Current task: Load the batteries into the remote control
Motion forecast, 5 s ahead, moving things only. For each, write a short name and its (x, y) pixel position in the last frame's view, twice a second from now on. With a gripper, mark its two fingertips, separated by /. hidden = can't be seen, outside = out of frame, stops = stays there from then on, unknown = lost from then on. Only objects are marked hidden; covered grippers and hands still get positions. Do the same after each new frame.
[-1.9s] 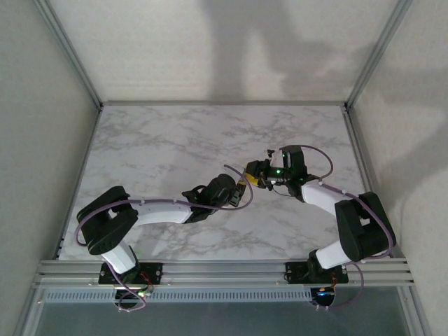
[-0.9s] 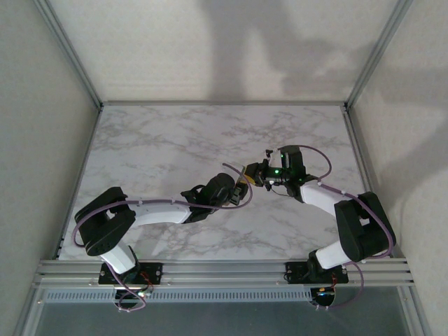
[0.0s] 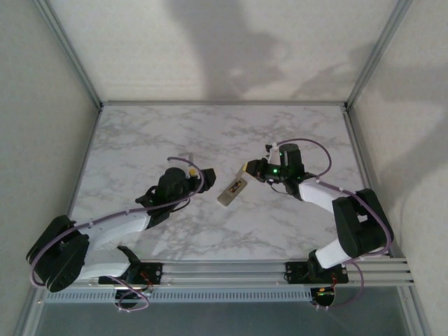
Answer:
beige battery cover: (241, 172) (236, 180) (228, 179) (219, 175) hidden hidden hidden hidden hidden hidden hidden
robot's left gripper: (195, 170)/(212, 169) (193, 175)/(209, 173) (193, 175)/(209, 173) (198, 177)/(211, 175) (213, 178)/(225, 176) (221, 180)/(233, 177) (232, 173)/(245, 171) (232, 166)/(245, 166) (222, 157)/(236, 163) (223, 159)/(236, 167) (224, 160)/(237, 168)
robot's right gripper: (243, 169)/(245, 169) (239, 177)/(240, 178) (239, 180)/(240, 180) (242, 179)/(249, 181) (248, 172)/(266, 176) (253, 171)/(271, 175) stops

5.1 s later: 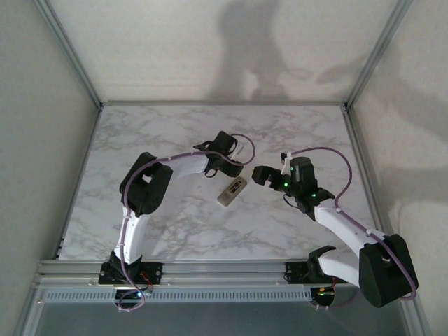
robot's left gripper: (225, 160)/(238, 168) (225, 158)/(238, 167) (226, 162)/(239, 171) (220, 153)/(233, 160) (223, 157)/(234, 163) (224, 160)/(234, 165) (225, 161)/(233, 166) (225, 161)/(233, 165) (215, 156)/(224, 161) (209, 151)/(218, 155) (210, 154)/(219, 158)

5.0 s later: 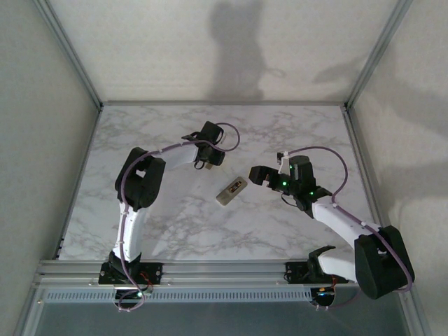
robot's left gripper: (210, 154)/(219, 158) (211, 156)/(220, 160) (214, 158)/(219, 161) (214, 155)/(219, 157) (227, 161)/(232, 163) (237, 170)/(242, 172) (237, 175)/(242, 177) (237, 175)/(243, 177) stops
robot's right gripper: (250, 172)/(266, 177) (250, 172)/(266, 177) (250, 172)/(266, 177) (250, 172)/(266, 178) (253, 173)/(270, 178) (264, 180)/(281, 188) stops

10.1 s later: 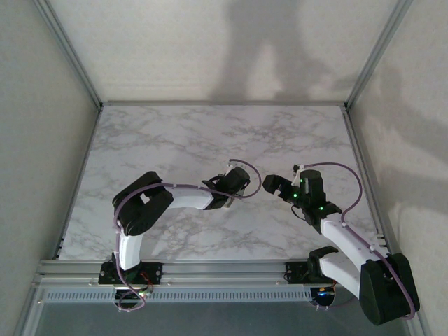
robot's left gripper: (234, 178)/(239, 180) (233, 178)/(239, 180) (233, 178)/(239, 180) (234, 179)/(239, 181) (233, 179)/(239, 181) (233, 179)/(239, 182) (231, 180)/(239, 183) (230, 177)/(241, 182) (216, 179)/(228, 182) (216, 184)/(227, 186) (216, 188)/(227, 190)
robot's right gripper: (265, 180)/(282, 188) (265, 180)/(282, 188) (265, 180)/(282, 188) (265, 180)/(282, 188) (265, 181)/(282, 189) (265, 181)/(282, 189) (265, 181)/(282, 189) (265, 181)/(282, 189) (259, 179)/(274, 185) (241, 173)/(253, 176) (237, 174)/(247, 175)

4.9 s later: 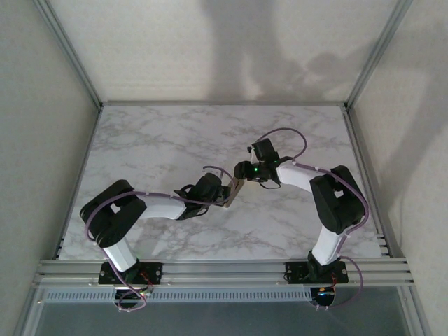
robot's left gripper: (215, 187)/(227, 189) (216, 188)/(227, 190) (216, 188)/(227, 190) (216, 188)/(227, 190) (216, 188)/(227, 190) (216, 188)/(227, 190) (216, 188)/(227, 190) (216, 188)/(227, 189) (215, 187)/(226, 189) (213, 186)/(224, 187) (208, 177)/(219, 178)
robot's right gripper: (237, 173)/(247, 175) (237, 176)/(247, 177) (238, 177)/(248, 178) (238, 177)/(249, 178) (242, 176)/(255, 177) (237, 176)/(249, 177) (237, 180)/(249, 180) (236, 181)/(247, 181) (237, 182)/(248, 183) (237, 183)/(247, 183) (240, 193)/(254, 192)

